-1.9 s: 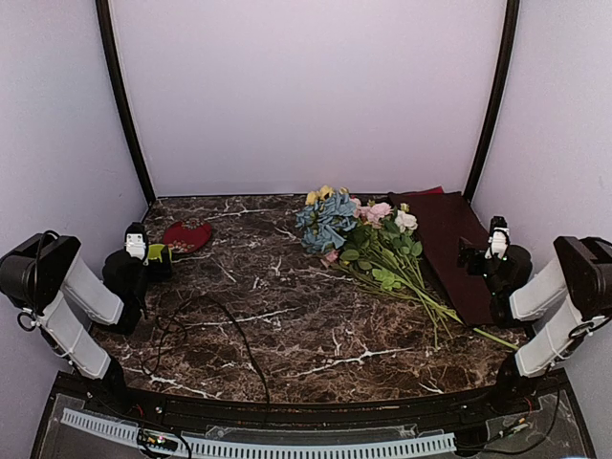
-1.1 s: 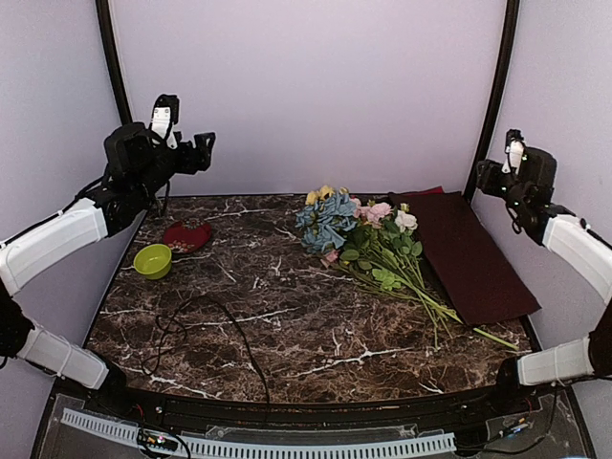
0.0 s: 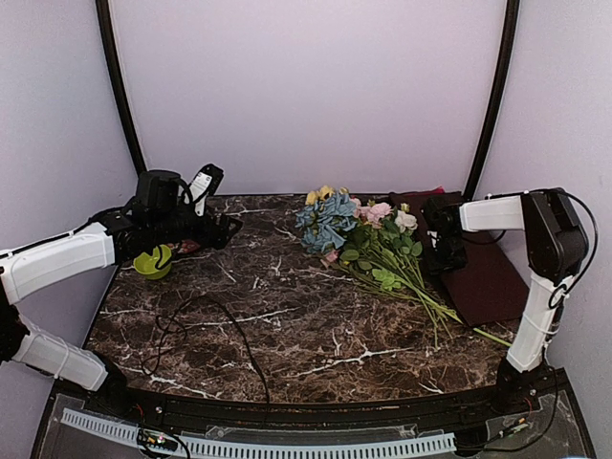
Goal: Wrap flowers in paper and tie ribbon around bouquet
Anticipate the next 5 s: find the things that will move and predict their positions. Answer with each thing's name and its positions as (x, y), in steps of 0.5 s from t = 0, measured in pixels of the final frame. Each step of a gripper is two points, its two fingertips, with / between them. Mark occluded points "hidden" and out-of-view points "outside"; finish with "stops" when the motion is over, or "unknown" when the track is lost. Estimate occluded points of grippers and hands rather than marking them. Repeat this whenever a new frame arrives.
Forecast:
red wrapping paper: (469, 254) (478, 252) (426, 206) (268, 218) (242, 282) (249, 298) stops
pink rose stem: (397, 249) (397, 249) (397, 249) (397, 249) (397, 249) (397, 249) (397, 249) (413, 246) (427, 245) (437, 244) (437, 244)
white rose stem: (416, 265) (416, 265) (416, 265) (416, 265) (416, 265) (416, 265) (416, 265) (424, 263) (437, 261) (450, 258) (450, 258)
peach rose stem: (381, 244) (381, 244) (381, 244) (381, 244) (381, 244) (381, 244) (381, 244) (398, 242) (412, 241) (423, 239) (423, 239)
blue flower bunch: (346, 239) (346, 239) (346, 239) (346, 239) (346, 239) (346, 239) (346, 239) (368, 233) (384, 230) (395, 228) (395, 228)
yellow rose stem: (356, 232) (356, 232) (356, 232) (356, 232) (356, 232) (356, 232) (356, 232) (370, 230) (384, 228) (396, 226) (396, 226)
long-stemmed yellow flower: (416, 290) (416, 290) (416, 290) (416, 290) (416, 290) (416, 290) (416, 290) (421, 285) (430, 279) (440, 273) (440, 273)
robot's left gripper: (215, 211)/(241, 225) (215, 211)/(241, 225) (215, 211)/(242, 224) (187, 235)/(214, 233) (173, 254)/(200, 248) (178, 260)/(204, 254) (184, 268)/(207, 262) (196, 282)/(218, 278) (219, 264)/(241, 263) stops
robot's right gripper: (436, 271)/(452, 268) (456, 257)/(456, 257) (430, 155)/(431, 155) (245, 241)/(245, 241) (248, 338)/(248, 337) (266, 338)/(274, 313) (316, 278)/(324, 273) (345, 255)/(351, 253) (378, 246)/(386, 245) (320, 281)/(336, 276) (311, 301)/(312, 301)

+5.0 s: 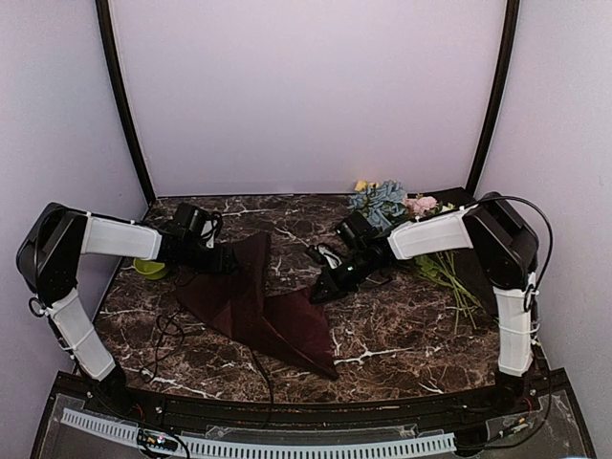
red wrapping paper: (251, 301) (291, 242) (332, 194) (320, 240) (309, 279) (308, 280) (300, 284) (292, 295) stops
robot's left gripper: (216, 266)/(239, 266) (207, 234)/(231, 233) (186, 241)/(211, 237) (191, 262)/(215, 255) (198, 265)/(217, 253) (185, 266)/(201, 246) (176, 289)/(193, 267) (154, 271)/(177, 255) (186, 294)/(212, 291) (205, 283)/(230, 285) (207, 275)/(234, 278)
robot's right gripper: (310, 302)/(311, 302) (335, 190)/(335, 190) (317, 158)/(317, 157) (271, 323)/(271, 322) (266, 348)/(266, 348) (271, 354)/(271, 353) (269, 370)/(268, 349) (325, 267)/(349, 255) (360, 289)/(383, 278) (374, 305)/(396, 298) (391, 277)/(406, 275)

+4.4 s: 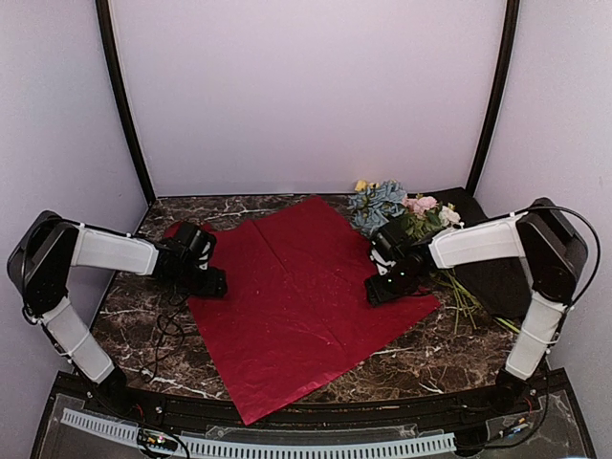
pink rose stem: (437, 244) (437, 244) (437, 244) (437, 244) (437, 244) (437, 244) (453, 216) (465, 177) (461, 115) (317, 184) (287, 241)
robot's left gripper: (201, 289)/(227, 290) (208, 280)/(233, 282) (209, 225)/(239, 229) (218, 241)/(245, 248) stops
robot's right gripper: (370, 301)/(393, 293) (382, 309)/(402, 304) (436, 228)/(447, 229) (436, 250)/(443, 249) (442, 245)/(451, 245) (441, 251)/(448, 250) (449, 244)/(449, 244) (476, 170)/(477, 170) (459, 127)/(459, 127) (307, 177)/(308, 178) (287, 248)/(288, 248)

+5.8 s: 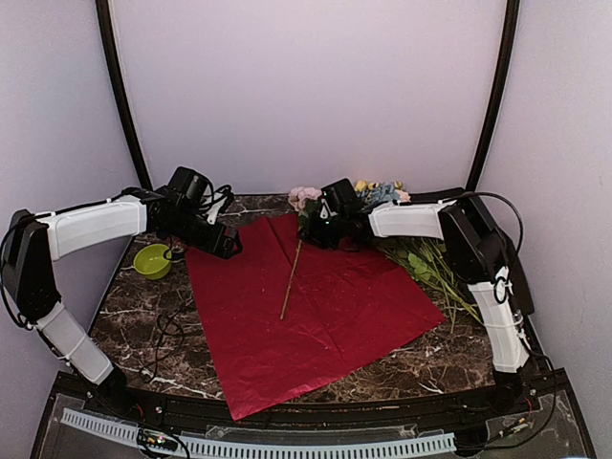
pink rose stem: (299, 242) (305, 246) (305, 246) (306, 247) (307, 249) stops
white rose stem: (450, 258) (450, 258) (450, 258) (450, 258) (450, 258) (476, 205) (512, 140) (467, 123) (438, 131) (376, 176) (300, 242)
peach rose stem: (423, 239) (423, 239) (423, 239) (423, 239) (423, 239) (423, 226) (426, 220) (422, 230) (424, 239) stops
small yellow blossom sprig: (435, 249) (435, 249) (435, 249) (435, 249) (435, 249) (442, 241) (445, 234) (437, 243) (436, 249) stops
long-stemmed yellow flower: (437, 278) (437, 278) (437, 278) (437, 278) (437, 278) (456, 254) (459, 240) (455, 259) (445, 278) stops
robot's left gripper: (214, 241)/(241, 250) (214, 241)/(241, 250) (215, 262)/(241, 272) (216, 285)/(241, 299) (222, 292)/(246, 307) (222, 293)/(245, 308) (222, 293)/(245, 309) (222, 293)/(246, 309) (235, 267)/(259, 283) (212, 246)/(238, 254) (212, 243)/(239, 251)
robot's right gripper: (297, 236)/(304, 240) (327, 216)/(339, 217) (445, 242)/(459, 245) (446, 258)/(457, 259) (453, 256)/(456, 256) (477, 201)/(479, 201) (517, 158)/(520, 159) (471, 149)/(473, 148) (451, 178)/(454, 177) (344, 183)/(345, 184) (291, 240)/(293, 241)

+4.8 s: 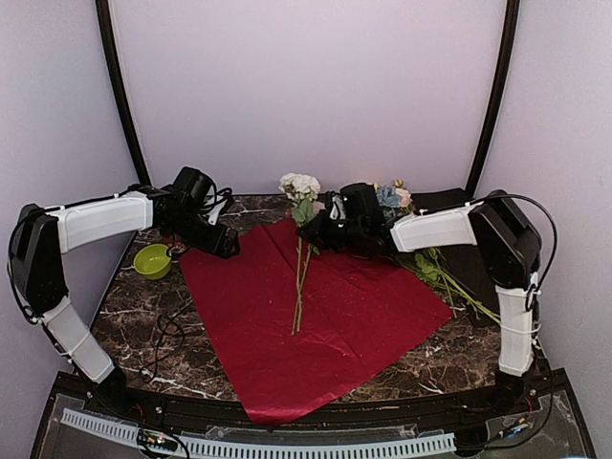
white rose stem: (301, 237) (298, 250) (295, 261) stops
peach rose stem: (424, 239) (424, 239) (424, 239) (424, 239) (418, 235) (388, 209) (358, 183) (328, 175) (306, 237) (307, 244) (307, 245)
robot's right gripper: (298, 233)/(299, 234) (290, 242)/(305, 248) (407, 201)/(422, 204) (432, 267)/(441, 266) (437, 272)/(442, 271) (449, 264)/(450, 264) (461, 209)/(462, 209) (318, 238)/(318, 239) (299, 276)/(304, 278) (323, 241)/(341, 241) (437, 234)/(452, 234)

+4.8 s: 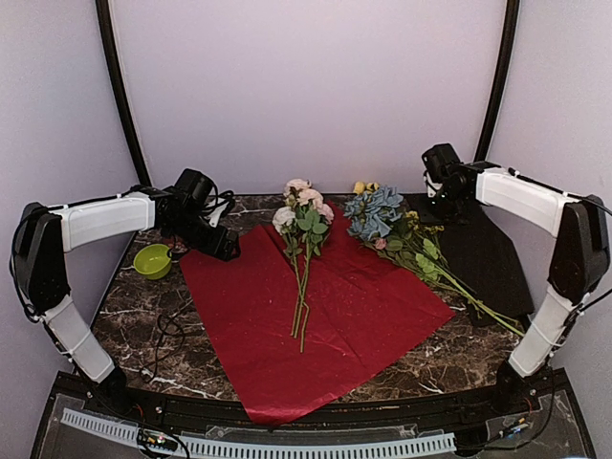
blue flower bunch: (391, 231) (391, 231) (392, 231) (392, 231) (393, 230) (394, 230) (395, 230) (407, 215) (428, 186) (427, 141) (299, 227)
yellow rose stem: (396, 228) (396, 228) (402, 224) (413, 216) (410, 221) (406, 226) stops
small yellow blossom sprig: (436, 249) (436, 249) (435, 247) (439, 236) (438, 241) (436, 247) stops
long-stemmed yellow flower: (446, 274) (446, 274) (446, 274) (447, 271) (445, 273) (444, 274) (444, 274) (442, 276) (438, 280) stops
robot's right gripper: (419, 220)/(433, 220) (440, 256)/(451, 255) (441, 257)/(443, 256) (448, 240)/(449, 240) (443, 243)/(447, 242) (427, 241)/(435, 240) (408, 249)/(417, 247) (413, 247)/(417, 246) (434, 214)/(435, 214) (421, 172)/(422, 172) (289, 250)/(290, 250)

